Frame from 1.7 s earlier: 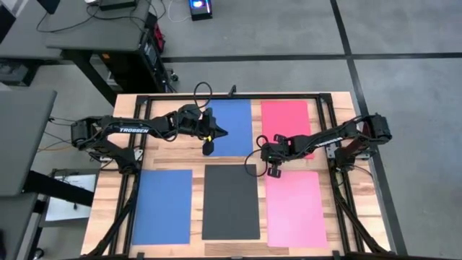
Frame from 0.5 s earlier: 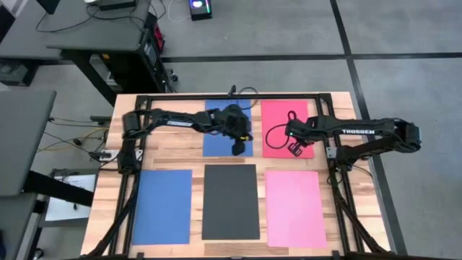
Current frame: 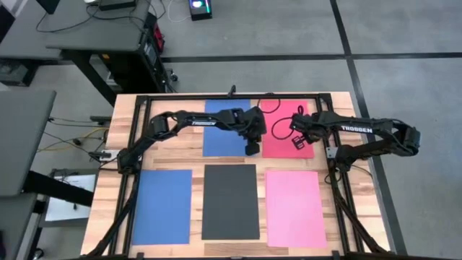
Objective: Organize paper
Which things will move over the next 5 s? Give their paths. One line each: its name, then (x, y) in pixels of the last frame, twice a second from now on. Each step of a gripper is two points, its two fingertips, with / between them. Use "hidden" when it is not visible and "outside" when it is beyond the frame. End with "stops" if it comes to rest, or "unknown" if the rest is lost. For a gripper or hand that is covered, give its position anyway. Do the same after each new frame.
robot's left gripper: (262, 141)/(262, 141) (260, 145)/(260, 145) (260, 146)/(260, 146) (260, 147)/(260, 147) (261, 147)/(261, 147) (261, 147)/(261, 147) (262, 148)/(262, 148) (262, 148)/(262, 148) (258, 145)/(258, 145) (259, 139)/(259, 139) (271, 144)/(271, 144)
robot's right gripper: (310, 138)/(310, 138) (317, 144)/(317, 144) (315, 147)/(315, 147) (314, 147)/(314, 147) (313, 148)/(313, 147) (313, 148)/(313, 148) (312, 147)/(312, 147) (311, 147)/(311, 147) (313, 148)/(313, 148) (318, 141)/(318, 141) (310, 136)/(310, 136)

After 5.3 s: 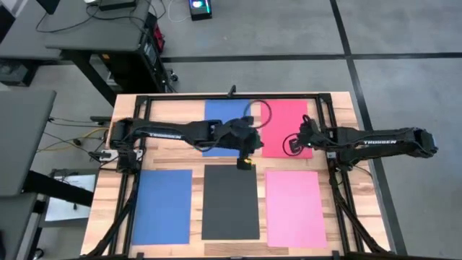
blue paper sheet: (164, 206) (164, 206) (164, 206) (164, 206) (164, 206) (164, 206) (164, 205) (165, 200) (164, 195) (158, 188) (157, 188)
robot's left gripper: (266, 144)/(266, 144) (234, 139)/(234, 139) (204, 162)/(204, 162) (179, 195)/(179, 195) (180, 232)/(180, 232) (185, 258)/(185, 259) (190, 243)/(188, 254) (188, 238)/(188, 249) (181, 226)/(183, 236) (172, 215)/(174, 224) (166, 209)/(169, 218)
robot's right gripper: (298, 136)/(298, 136) (284, 140)/(284, 140) (276, 155)/(276, 155) (254, 175)/(254, 175) (219, 206)/(219, 206) (214, 218)/(213, 213) (213, 222)/(212, 211) (213, 222)/(213, 210) (214, 224)/(213, 212) (214, 224)/(213, 212) (195, 207)/(195, 196)

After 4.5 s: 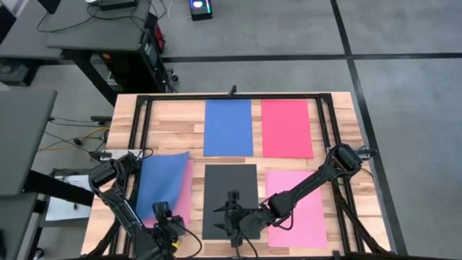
blue paper sheet: (158, 188) (157, 188) (155, 187) (156, 187) (156, 186) (156, 184) (155, 182) (158, 175) (174, 153) (195, 135) (223, 125)
robot's left gripper: (172, 215)/(174, 224) (166, 209)/(169, 218) (162, 209)/(165, 218) (163, 209)/(165, 218) (163, 210)/(165, 220) (164, 213)/(167, 222) (166, 216)/(169, 226) (173, 221)/(175, 233) (178, 213)/(178, 227) (185, 198)/(188, 211) (175, 165)/(180, 176)
robot's right gripper: (214, 224)/(213, 212) (195, 207)/(195, 196) (181, 189)/(181, 177) (179, 181)/(179, 169) (178, 175)/(177, 164) (178, 171)/(178, 169) (173, 168)/(173, 168) (173, 161)/(173, 161) (188, 138)/(188, 138) (208, 116)/(208, 116) (228, 110)/(228, 110)

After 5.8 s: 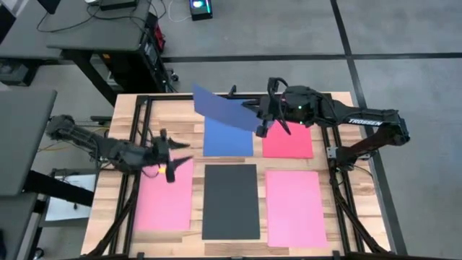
blue paper sheet: (227, 111) (220, 106) (219, 107) (217, 107) (218, 108) (222, 111) (225, 119) (225, 137) (224, 146) stops
robot's left gripper: (191, 149)/(193, 159) (185, 130)/(186, 138) (193, 120)/(193, 128) (205, 112)/(205, 119) (202, 115)/(202, 123) (201, 122)/(201, 122) (207, 126)/(207, 126) (201, 123)/(201, 123) stops
robot's right gripper: (242, 104)/(242, 104) (240, 100)/(240, 100) (239, 97)/(239, 97) (239, 98)/(239, 98) (242, 90)/(242, 90) (243, 95)/(243, 95) (251, 109)/(251, 109) (267, 122)/(267, 121) (256, 130)/(258, 121) (260, 141)/(260, 131) (245, 147)/(244, 139)

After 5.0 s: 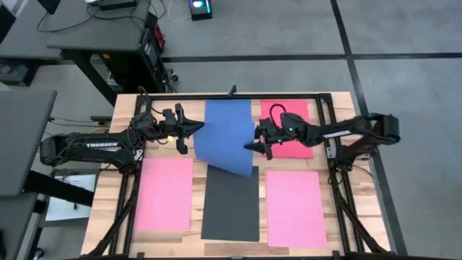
blue paper sheet: (224, 147) (224, 145) (224, 141) (225, 139) (226, 138) (227, 137) (228, 137) (225, 137) (222, 141) (218, 142) (216, 140)
robot's left gripper: (204, 123)/(204, 123) (204, 123)/(204, 123) (190, 120)/(191, 127) (191, 139)/(191, 144) (195, 141)/(195, 146) (203, 140)/(204, 145) (205, 135)/(206, 140) (203, 137)/(202, 142) (195, 133)/(193, 138) (192, 142)/(189, 148) (194, 149)/(191, 155)
robot's right gripper: (245, 147)/(244, 139) (238, 142)/(238, 142) (239, 139)/(239, 139) (239, 138)/(239, 138) (239, 138)/(239, 138) (239, 138)/(239, 138) (239, 139)/(239, 139) (235, 136)/(235, 136) (229, 141)/(229, 141) (226, 138)/(226, 138) (225, 132)/(225, 132)

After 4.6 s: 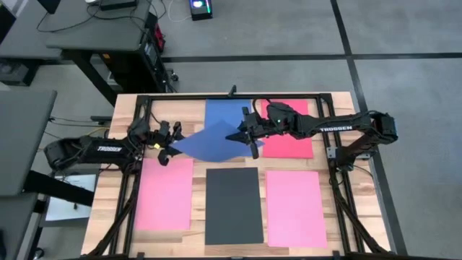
blue paper sheet: (217, 142) (216, 139) (218, 135) (219, 133) (221, 129) (222, 127) (224, 131) (229, 131) (227, 130) (227, 126) (229, 124)
robot's left gripper: (192, 143)/(190, 149) (195, 148)/(192, 154) (198, 144)/(197, 150) (200, 138)/(200, 138) (206, 132)/(206, 132) (205, 116)/(205, 116) (205, 117)/(205, 117) (208, 117)/(208, 117) (210, 115)/(210, 115) (210, 111)/(210, 111) (210, 110)/(210, 110)
robot's right gripper: (225, 137)/(225, 137) (225, 132)/(225, 132) (225, 131)/(225, 131) (226, 131)/(226, 131) (230, 129)/(230, 129) (235, 119)/(235, 119) (236, 127)/(236, 127) (241, 124)/(241, 124) (238, 124)/(238, 124) (238, 118)/(238, 118) (239, 114)/(239, 114)

